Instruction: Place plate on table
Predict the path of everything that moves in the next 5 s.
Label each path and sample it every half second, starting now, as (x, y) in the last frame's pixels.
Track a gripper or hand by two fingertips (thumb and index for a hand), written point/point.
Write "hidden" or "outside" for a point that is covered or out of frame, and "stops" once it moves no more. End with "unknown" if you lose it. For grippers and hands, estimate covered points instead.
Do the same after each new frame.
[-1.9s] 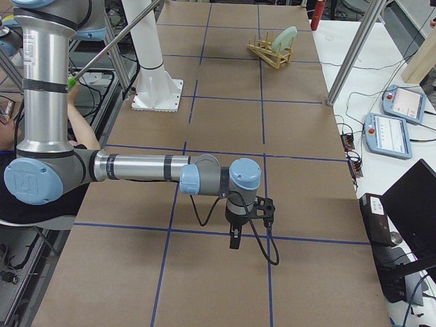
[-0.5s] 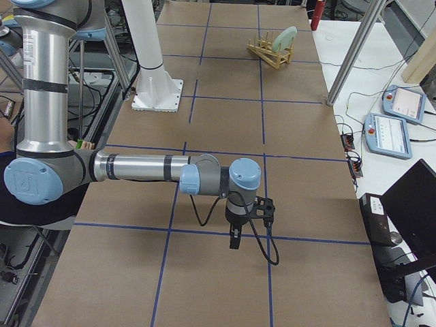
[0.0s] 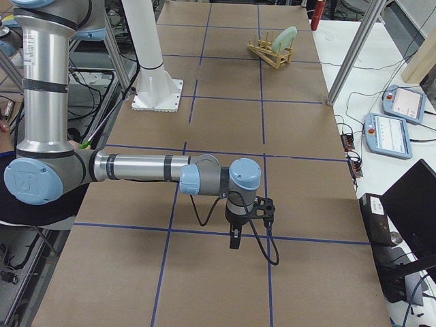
pale green plate: (284, 40) (284, 40) (284, 40) (284, 40) (285, 40) (285, 40) (285, 37) (285, 25) (285, 14) (279, 16) (265, 31)
human hand: (79, 144)/(89, 146) (78, 144)/(87, 146) (77, 144)/(85, 147) (76, 144)/(84, 147) (76, 144)/(83, 147) (78, 139)/(86, 137) (80, 135)/(88, 130) (79, 139)/(86, 137) (77, 142)/(85, 144) (76, 144)/(84, 147) (76, 144)/(84, 147)

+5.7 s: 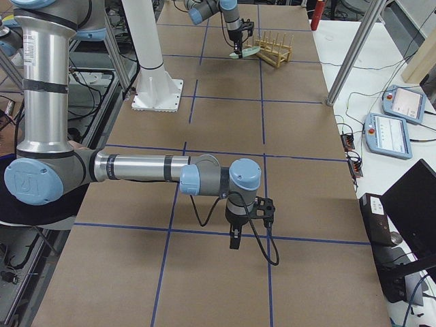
pale green plate: (245, 52) (243, 58) (242, 64) (241, 69) stops
right gripper: (240, 58)/(240, 55) (235, 65)/(235, 62) (231, 71)/(232, 68) (229, 74)/(232, 71) (240, 63)/(242, 60) (258, 46)/(258, 43) outside outside outside outside outside
human hand: (76, 144)/(84, 148) (77, 144)/(85, 148) (77, 144)/(86, 148) (78, 144)/(88, 148) (78, 144)/(88, 147) (76, 144)/(85, 144) (73, 144)/(78, 139) (72, 144)/(77, 139) (72, 144)/(79, 142) stops

